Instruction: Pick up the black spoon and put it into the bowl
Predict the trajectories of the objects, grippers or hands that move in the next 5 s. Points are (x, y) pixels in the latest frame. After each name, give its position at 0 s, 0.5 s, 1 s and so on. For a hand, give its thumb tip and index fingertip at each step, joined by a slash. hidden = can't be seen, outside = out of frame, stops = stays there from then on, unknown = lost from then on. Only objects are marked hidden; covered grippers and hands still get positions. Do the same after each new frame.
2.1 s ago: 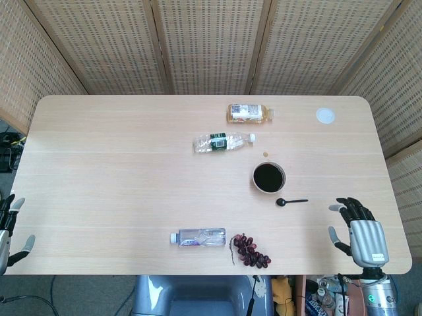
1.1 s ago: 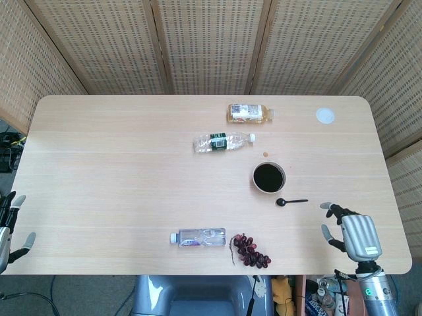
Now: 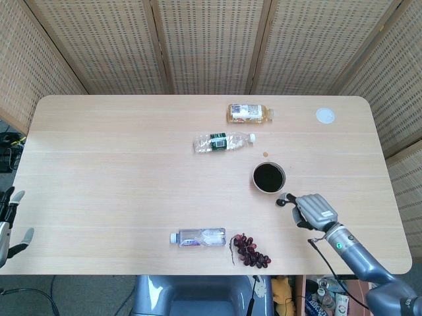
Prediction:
black spoon: (291, 201) (291, 201) (291, 201) (290, 197) (290, 192) (293, 194) (294, 195) (295, 195) (297, 196) (304, 198) (308, 205)
right robot hand: (294, 209)/(280, 198) (291, 207)/(280, 197) (287, 209)/(277, 197) (288, 211)/(278, 200) (294, 213)/(283, 204) (301, 212)/(290, 202) (302, 209)/(291, 199) (304, 206)/(293, 197) (313, 210)/(303, 201) (319, 214)/(309, 205) (324, 216)/(314, 206)

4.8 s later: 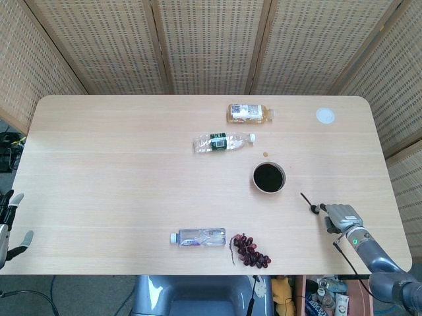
black spoon: (311, 204) (303, 206) (303, 206) (303, 206) (303, 207) (301, 210) (303, 215) stops
left robot hand: (32, 231)/(23, 194) (33, 231)/(24, 194) (29, 233)/(20, 196) (27, 234)/(17, 197) (25, 235)/(15, 198) (25, 235)/(15, 198) (28, 234)/(19, 197) (28, 234)/(18, 197) (25, 235)/(15, 198) stops
right robot hand: (326, 218)/(316, 209) (321, 212)/(310, 202) (313, 209)/(303, 201) (308, 208)/(298, 199) (304, 208)/(295, 199) (303, 214)/(293, 206) (305, 221)/(295, 213) (304, 217)/(299, 207) (300, 217)/(297, 208) (297, 219)/(293, 212) (295, 221)/(291, 216)

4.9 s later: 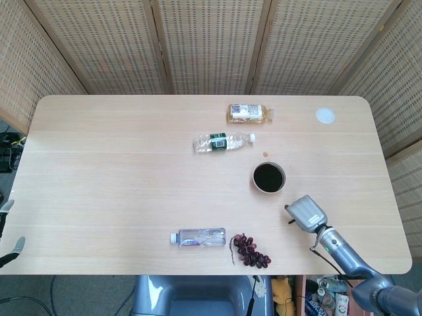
black spoon: (303, 215) (303, 215) (303, 215) (303, 214) (301, 212) (300, 210) (300, 212) (295, 208) (285, 202) (269, 193) (258, 184)
right robot hand: (295, 221)/(291, 216) (295, 221)/(291, 217) (294, 221)/(290, 217) (293, 220)/(289, 217) (293, 220)/(289, 217) (293, 220)/(289, 216) (293, 221)/(289, 217) (289, 216)/(285, 212) (279, 208)/(276, 203) (261, 197)/(258, 191) (249, 186)/(247, 181)

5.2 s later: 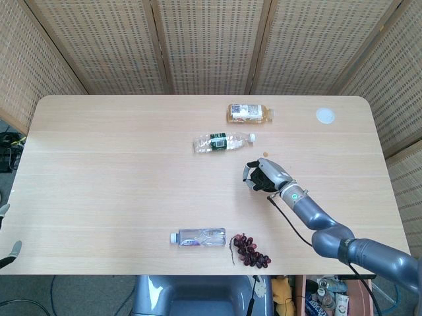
black spoon: (255, 180) (261, 178) (268, 177) (261, 180) (267, 179) (261, 178) (270, 179) (266, 177) stops
right robot hand: (247, 182)/(244, 178) (255, 180)/(252, 176) (261, 180)/(258, 176) (255, 183)/(252, 180) (262, 180)/(258, 177) (255, 180)/(253, 178) (265, 182)/(262, 178) (261, 179)/(258, 176) (260, 181)/(257, 177) stops

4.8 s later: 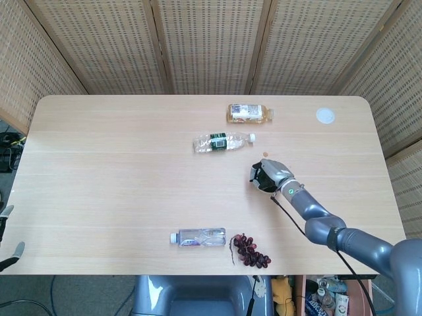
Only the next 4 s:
black spoon: (260, 178) (268, 176) (268, 178) (268, 180) (264, 181) stops
left robot hand: (24, 242)/(13, 205) (26, 242)/(16, 205) (26, 242)/(16, 205) (26, 242)/(16, 205) (26, 242)/(16, 205) (25, 242)/(15, 205) (22, 238)/(11, 201) (31, 234)/(20, 198) (30, 240)/(20, 203)
right robot hand: (254, 180)/(251, 178) (263, 178)/(260, 175) (264, 180)/(261, 177) (264, 182)/(260, 179) (260, 184)/(257, 180) (259, 189)/(255, 179) (264, 186)/(263, 163) (307, 189)/(310, 167) (326, 224)/(324, 188)

